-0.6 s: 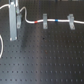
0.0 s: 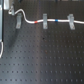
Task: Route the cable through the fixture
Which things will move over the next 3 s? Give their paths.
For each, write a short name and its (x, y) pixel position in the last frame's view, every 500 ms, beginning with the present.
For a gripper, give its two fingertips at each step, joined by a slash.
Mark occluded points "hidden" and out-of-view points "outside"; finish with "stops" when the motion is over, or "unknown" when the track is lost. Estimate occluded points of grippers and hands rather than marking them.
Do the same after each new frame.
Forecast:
white cable: (27, 21) (26, 20) (26, 21) (25, 22) (25, 23) (25, 24) (25, 24)
robot gripper: (13, 15)/(13, 14) (13, 14)/(14, 13) (13, 13)/(14, 12) (13, 13)/(14, 12) (13, 13)/(14, 13) (13, 14)/(15, 13) (14, 15)/(15, 14)

